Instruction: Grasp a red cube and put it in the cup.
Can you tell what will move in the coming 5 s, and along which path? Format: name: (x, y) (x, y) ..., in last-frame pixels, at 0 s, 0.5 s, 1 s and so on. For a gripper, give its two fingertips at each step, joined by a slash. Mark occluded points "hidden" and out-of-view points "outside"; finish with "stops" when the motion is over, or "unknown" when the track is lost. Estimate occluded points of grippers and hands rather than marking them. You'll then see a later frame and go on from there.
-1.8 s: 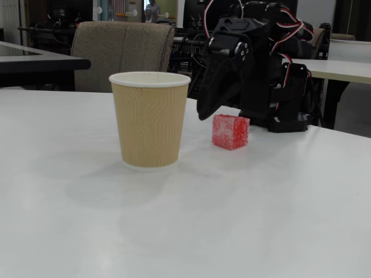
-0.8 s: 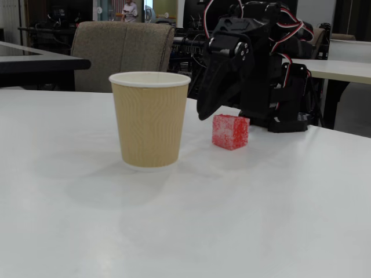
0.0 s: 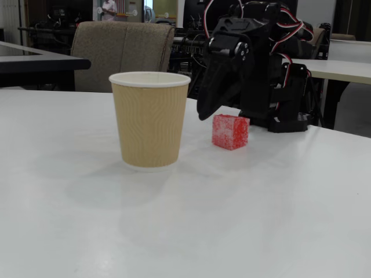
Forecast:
black robot gripper: (199, 112)/(201, 119) (197, 108)/(199, 115) (189, 106)/(192, 109) (184, 104)/(198, 111) (180, 103)/(209, 117) (173, 101)/(201, 116) (171, 100)/(198, 114) (191, 112)/(231, 123) (205, 126)/(248, 134) (210, 132)/(250, 141) (210, 134)/(249, 142)

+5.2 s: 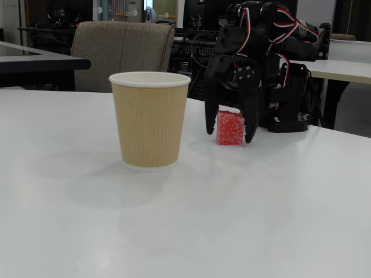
red cube: (230, 127) (219, 120) (200, 103) (189, 91) (195, 104) (182, 103) (160, 62) (160, 34) (171, 49) (177, 54) (169, 24)
tan paper cup: (150, 119) (150, 119) (150, 119) (146, 120) (144, 120) (144, 120) (144, 120) (145, 120) (147, 119) (142, 121) (142, 121)
black robot gripper: (210, 134)/(248, 142) (202, 125)/(231, 134) (185, 104)/(206, 116) (174, 90)/(193, 104) (181, 105)/(199, 118) (172, 104)/(185, 115) (152, 60)/(158, 68) (150, 31)/(159, 37) (158, 46)/(171, 56) (163, 51)/(178, 61) (156, 20)/(168, 25)

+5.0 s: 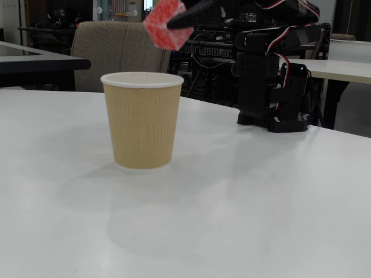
red cube: (169, 24) (160, 26) (154, 35) hidden hidden hidden hidden hidden hidden hidden hidden
black robot gripper: (156, 20)/(168, 25) (148, 22)/(159, 30) (143, 31)/(154, 42) (142, 37)/(155, 46) (144, 36)/(158, 40) (146, 36)/(162, 35) (159, 53)/(169, 54) (184, 86)/(186, 91) (205, 112)/(207, 119) (208, 114)/(210, 120) (202, 112)/(205, 119)

